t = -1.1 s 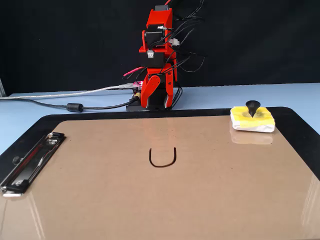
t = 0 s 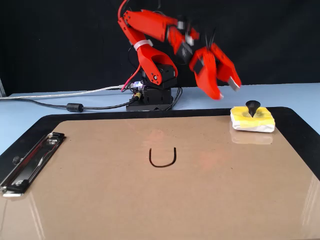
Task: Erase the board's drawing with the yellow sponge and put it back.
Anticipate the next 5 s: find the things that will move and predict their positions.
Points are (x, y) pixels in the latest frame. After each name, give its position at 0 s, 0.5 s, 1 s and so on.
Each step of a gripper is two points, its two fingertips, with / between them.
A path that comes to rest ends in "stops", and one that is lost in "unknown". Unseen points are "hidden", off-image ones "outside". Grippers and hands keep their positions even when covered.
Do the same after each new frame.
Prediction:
yellow sponge with black knob: (253, 119) (253, 119) (253, 119) (243, 115) (191, 100) (154, 126) (153, 133) (160, 131) (167, 129) (165, 132) (162, 136)
red robot gripper: (219, 98)/(238, 89) (237, 111)/(252, 101) (250, 119)/(262, 108) (245, 115)/(252, 109) (187, 100)/(199, 97) (144, 128)/(159, 128) (144, 135)/(157, 135) (153, 133)/(165, 133) (162, 132)/(172, 131) (160, 135)/(170, 134) (155, 139)/(166, 138)

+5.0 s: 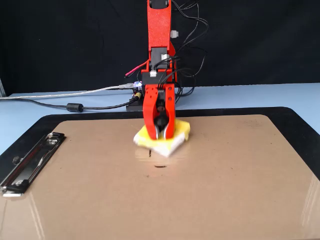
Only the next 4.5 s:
yellow sponge with black knob: (162, 136) (154, 146) (149, 149) (151, 132) (168, 140) (263, 101) (259, 105) (256, 116) stops
red robot gripper: (155, 139)/(166, 138) (146, 150)/(157, 149) (139, 153)/(150, 152) (142, 135)/(152, 135) (162, 142)/(172, 141) (274, 104)/(280, 97) (270, 109)/(277, 102) (262, 119)/(274, 109) (218, 74)/(241, 65) (149, 102)/(170, 102)

